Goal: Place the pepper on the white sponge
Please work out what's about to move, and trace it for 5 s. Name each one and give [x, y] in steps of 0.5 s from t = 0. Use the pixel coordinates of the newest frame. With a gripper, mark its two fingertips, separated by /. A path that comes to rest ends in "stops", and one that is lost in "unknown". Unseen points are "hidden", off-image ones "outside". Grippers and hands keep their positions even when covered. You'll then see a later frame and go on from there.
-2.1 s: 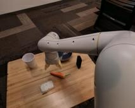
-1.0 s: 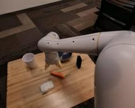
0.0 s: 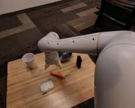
robot's right gripper: [47, 71]/[60, 69] [47, 71]/[60, 69] [49, 73]/[61, 70] [51, 77]/[60, 67] [55, 75]/[60, 64] [56, 75]/[60, 64] [54, 76]/[56, 65] [54, 79]/[55, 68] [55, 80]/[56, 69] [56, 80]/[57, 70] [56, 76]/[57, 74]

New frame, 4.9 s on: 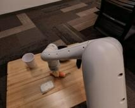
orange pepper with green stem: [59, 74] [55, 74] [51, 75] [46, 76] [43, 84] [50, 89] [49, 86] [50, 85] [49, 85] stops
robot's right gripper: [56, 77]/[57, 74] [50, 77]/[50, 76] [47, 78]/[47, 77] [43, 79]/[43, 78] [41, 88]/[41, 87] [47, 90]/[47, 89] [47, 87]/[47, 86] [48, 87]/[47, 86] [46, 88]/[46, 87] stops

